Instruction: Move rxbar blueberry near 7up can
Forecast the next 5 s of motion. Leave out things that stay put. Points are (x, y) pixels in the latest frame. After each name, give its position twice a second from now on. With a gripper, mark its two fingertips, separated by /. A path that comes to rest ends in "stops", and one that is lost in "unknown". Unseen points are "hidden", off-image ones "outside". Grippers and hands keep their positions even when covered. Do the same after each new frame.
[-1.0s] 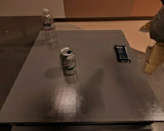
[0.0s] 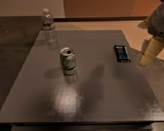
dark blue rxbar blueberry bar: (122, 54) (122, 54) (122, 54) (122, 54) (122, 54) (122, 54) (122, 54) (122, 54) (121, 53) (117, 52) (107, 51)
robot gripper: (139, 64)/(138, 26) (135, 60)/(137, 26) (131, 61)/(135, 29) (129, 62)/(132, 33) (126, 63)/(129, 36) (123, 64)/(127, 40) (120, 63)/(123, 43) (120, 61)/(122, 46) (119, 59)/(120, 49) (115, 58)/(117, 48) (106, 57)/(107, 46)

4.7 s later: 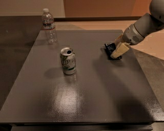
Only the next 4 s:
dark blue rxbar blueberry bar: (113, 51) (105, 51) (98, 53) (91, 56) (86, 59) (83, 60) (82, 60) stops
robot gripper: (112, 57)/(113, 47) (103, 56)/(104, 45) (97, 59)/(97, 47) (90, 62)/(91, 50) (85, 64)/(85, 52) (82, 66)/(81, 53) (81, 66)/(80, 53) (82, 67)/(79, 51) (85, 71)/(79, 47)

